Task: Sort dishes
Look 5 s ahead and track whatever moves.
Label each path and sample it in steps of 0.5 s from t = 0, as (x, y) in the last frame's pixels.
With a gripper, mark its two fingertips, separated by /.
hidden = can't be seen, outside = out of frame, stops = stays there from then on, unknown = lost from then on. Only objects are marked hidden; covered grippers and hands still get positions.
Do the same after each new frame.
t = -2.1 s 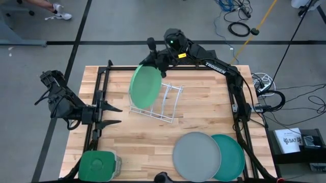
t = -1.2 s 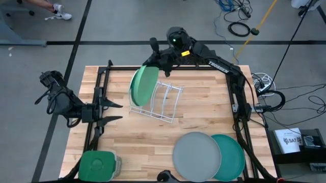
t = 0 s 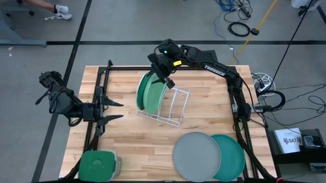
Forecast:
gray plate: (197, 157) (197, 157) (197, 157) (197, 157) (197, 157) (197, 157) (197, 157) (196, 156) (189, 159) (185, 159) (183, 158)
teal plate: (222, 158) (222, 158) (222, 158) (222, 158) (222, 158) (222, 158) (222, 157) (222, 156) (222, 152) stops
robot's left gripper: (124, 106)/(124, 115) (124, 107)/(124, 116) (127, 110)/(127, 119) (136, 125)/(135, 134) (145, 135)/(143, 143) (151, 145)/(149, 153) (154, 152)/(151, 160) stops
robot's right gripper: (150, 83)/(146, 77) (153, 89)/(149, 80) (158, 89)/(156, 80) (173, 116)/(171, 108) (179, 149)/(179, 142) (195, 177)/(196, 170) outside outside/(225, 182) (217, 178)/(220, 173) (214, 177)/(216, 173) (209, 182)/(212, 176)

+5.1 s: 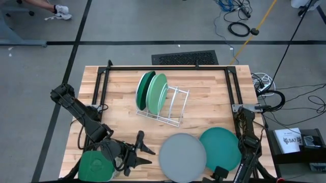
gray plate: (182, 158) (175, 157) (173, 156) (173, 153) (174, 151) (175, 145) (176, 123) (178, 101) (171, 95) (165, 94) (145, 92)
robot's left gripper: (155, 154)/(152, 162) (155, 154)/(152, 162) (155, 154)/(152, 162) (153, 157)/(149, 165) (152, 157)/(149, 164) (152, 156)/(149, 164) (133, 155)/(130, 165) (110, 145)/(107, 156) (106, 143)/(103, 154) (109, 142)/(105, 153) (109, 142)/(105, 154)
robot's right gripper: outside/(211, 176) (195, 181)/(197, 172) (185, 181)/(186, 172) (181, 180)/(180, 172) (180, 175)/(180, 174) (175, 168)/(175, 168) (168, 144)/(168, 144) (165, 125)/(165, 125) (159, 113)/(159, 113) (153, 115)/(153, 115) (140, 124)/(140, 124)

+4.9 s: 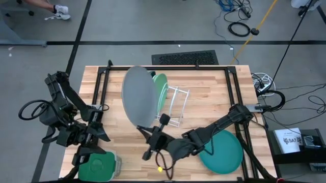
gray plate: (140, 97) (163, 70) (205, 45) (193, 55) (193, 63) (193, 72) (188, 81) (182, 90) (177, 99) (178, 101) (178, 101)
robot's left gripper: (109, 142)/(105, 154) (109, 142)/(105, 154) (109, 142)/(106, 154) (114, 136)/(111, 147) (117, 130)/(115, 142) (124, 123)/(123, 134) (138, 113)/(139, 123) (140, 112)/(141, 122) (141, 109)/(142, 119) stops
robot's right gripper: (137, 125)/(137, 125) (159, 104)/(159, 104) (195, 77)/(195, 77) (198, 88)/(198, 88) (213, 83)/(213, 83) (201, 92)/(201, 92) (185, 103)/(185, 103) (176, 111)/(176, 111) (170, 117)/(170, 117) (169, 119)/(171, 118) (168, 124)/(173, 118)

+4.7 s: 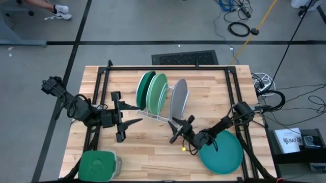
teal plate: (221, 151) (221, 151) (221, 151) (221, 151) (221, 151) (221, 151) (221, 151) (221, 151) (219, 148) (203, 136) (188, 118)
robot's left gripper: (141, 108)/(142, 118) (141, 108)/(142, 118) (141, 109)/(142, 118) (141, 109)/(143, 118) (146, 109)/(147, 118) (154, 109)/(156, 118) (155, 107)/(157, 116) (155, 108)/(157, 117) (155, 109)/(156, 118) (155, 109)/(156, 118) (152, 106)/(154, 115)
robot's right gripper: (168, 121)/(171, 117) (169, 125)/(174, 119) (173, 131)/(178, 124) (189, 140)/(194, 132) (187, 151)/(189, 141) (180, 151)/(182, 143) (194, 151)/(196, 144) (198, 161)/(202, 155) (200, 162)/(204, 157) (197, 154)/(197, 154) (183, 139)/(183, 139)

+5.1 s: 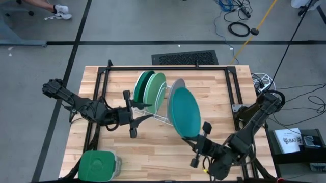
teal plate: (185, 113) (155, 103) (143, 102) (152, 101) (160, 101) (161, 102) (164, 100) (166, 96) stops
robot's left gripper: (152, 105)/(153, 114) (144, 98)/(146, 108) (116, 105)/(116, 116) (119, 112)/(118, 123) (120, 114)/(119, 125) (122, 117)/(122, 128) (124, 119)/(124, 130) (126, 116)/(126, 127) (140, 112)/(141, 121) (144, 111)/(145, 120) (148, 120)/(148, 128)
robot's right gripper: (182, 138)/(182, 138) (156, 134)/(156, 134) (139, 127)/(139, 127) (144, 122)/(144, 122) (150, 119)/(150, 119) (148, 120)/(152, 117) (148, 121)/(152, 116) (148, 127)/(151, 123) (158, 140)/(162, 135) (169, 142)/(173, 137) (174, 125)/(177, 120)

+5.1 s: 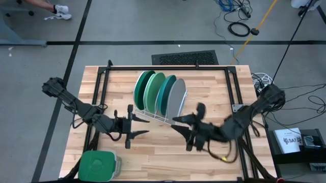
robot's left gripper: (149, 122)/(149, 130) (148, 116)/(148, 125) (135, 105)/(137, 112) (141, 114)/(143, 121) (127, 113)/(127, 113) (123, 107)/(123, 107) (123, 105)/(123, 105) (127, 107)/(127, 107) (129, 109)/(129, 109) stops
robot's right gripper: (171, 125)/(173, 119) (173, 118)/(173, 112) (187, 121)/(189, 116) (183, 124)/(185, 119) (196, 119)/(196, 119) (204, 114)/(204, 114) (202, 107)/(202, 107) (201, 107)/(201, 107) (201, 109)/(201, 109) (204, 110)/(204, 110) (207, 110)/(207, 110)

